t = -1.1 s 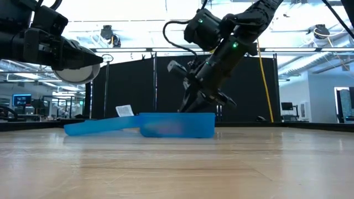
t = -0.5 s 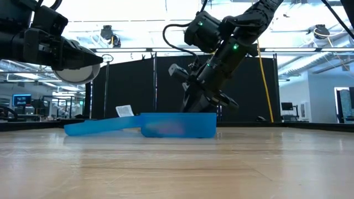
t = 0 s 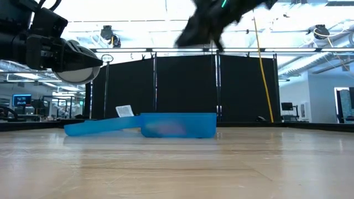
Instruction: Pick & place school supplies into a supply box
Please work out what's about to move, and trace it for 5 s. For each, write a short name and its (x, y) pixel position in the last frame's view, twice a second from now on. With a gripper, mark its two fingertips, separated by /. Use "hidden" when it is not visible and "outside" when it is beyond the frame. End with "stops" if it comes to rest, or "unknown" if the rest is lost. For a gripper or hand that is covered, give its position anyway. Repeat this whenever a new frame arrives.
robot's left gripper: (104, 61)/(104, 61) (94, 42)/(93, 42) (112, 52)/(112, 52) (89, 27)/(89, 27) (72, 31)/(72, 31) (70, 37)/(70, 37) (72, 44)/(72, 44) (82, 66)/(82, 66) (79, 49)/(79, 49) (78, 56)/(78, 56) (80, 56)/(80, 56)
robot's right gripper: (174, 46)/(177, 49) (219, 2)/(219, 2) (246, 39)/(246, 39) (273, 28)/(273, 28) (279, 30)/(279, 30) (284, 39)/(284, 39) (278, 56)/(278, 56) (271, 70)/(271, 70) (270, 57)/(270, 57) (271, 60)/(271, 60) (271, 61)/(271, 61)

